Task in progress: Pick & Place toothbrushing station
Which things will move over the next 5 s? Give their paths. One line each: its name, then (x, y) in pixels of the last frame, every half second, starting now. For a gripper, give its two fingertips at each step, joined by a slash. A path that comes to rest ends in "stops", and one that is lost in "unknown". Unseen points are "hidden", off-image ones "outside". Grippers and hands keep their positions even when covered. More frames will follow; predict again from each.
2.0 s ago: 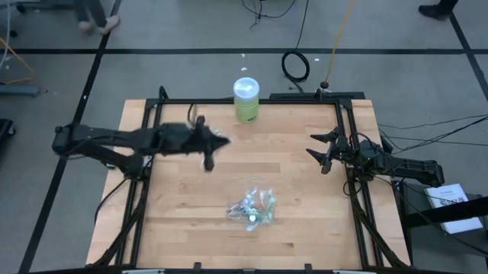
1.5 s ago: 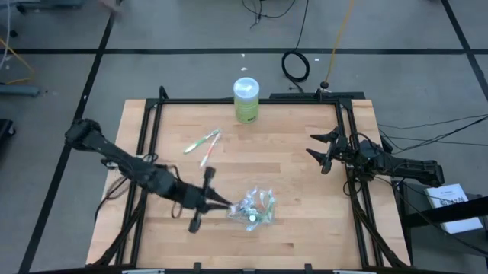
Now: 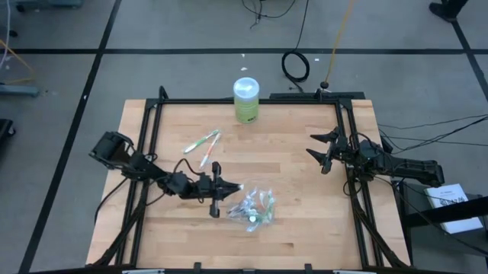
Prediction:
robot's left gripper: (241, 188)/(241, 188) (236, 196)/(236, 196) (241, 197)/(241, 197) (243, 197)/(243, 197) (243, 193)/(244, 197) (242, 186)/(243, 199) (220, 151)/(228, 162) (209, 127)/(217, 134) (202, 129)/(210, 134) (209, 127)/(215, 134) (208, 127)/(215, 133)

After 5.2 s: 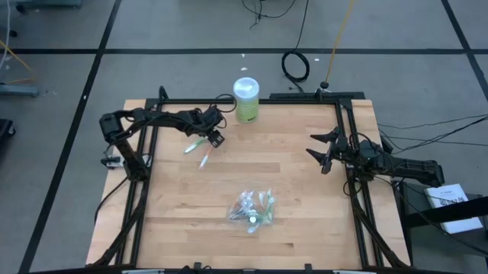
green and white toothbrush: (202, 141) (202, 140) (205, 139) (213, 142) (217, 180) (224, 208) (231, 209) (232, 205) stops
robot's left gripper: (209, 127)/(215, 134) (211, 130)/(215, 135) (214, 129)/(215, 130) (228, 128)/(229, 129) (224, 176)/(223, 178) (232, 212)/(232, 214) (239, 204)/(239, 206) (239, 199)/(239, 201) (236, 195)/(237, 196) (236, 194)/(236, 195) (235, 187)/(238, 197)

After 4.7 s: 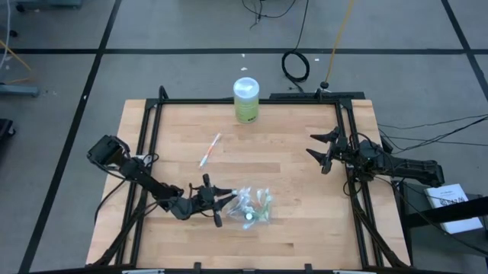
orange and white toothbrush: (210, 151) (210, 151) (210, 151) (210, 151) (210, 151) (210, 151) (210, 151) (210, 151) (209, 150) (209, 148) (217, 169)
robot's left gripper: (235, 193)/(236, 196) (235, 186)/(239, 198) (240, 184)/(244, 198) (209, 142)/(220, 151) (230, 140)/(237, 151) (215, 126)/(223, 133) (214, 132)/(222, 138) (211, 134)/(217, 138) (213, 135)/(215, 137) (220, 130)/(221, 131) (229, 157)/(229, 158)

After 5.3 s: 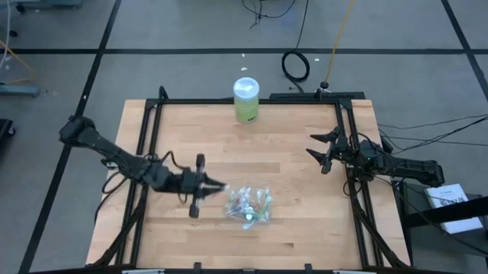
orange and white toothbrush: (220, 192) (228, 209) (236, 205) (240, 206) (239, 207) (237, 205) stops
robot's left gripper: (228, 186)/(228, 187) (233, 207)/(233, 207) (243, 199)/(243, 199) (248, 200)/(248, 200) (247, 208)/(247, 209) (242, 202)/(242, 203) (241, 196)/(241, 203) (238, 190)/(239, 204) (223, 176)/(224, 190) (190, 152)/(192, 165) (189, 164)/(187, 176)

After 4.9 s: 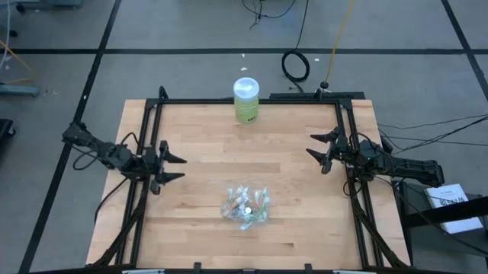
robot's left gripper: (188, 162)/(186, 175) (189, 169)/(186, 181) (191, 160)/(189, 172) (192, 156)/(191, 167) stops

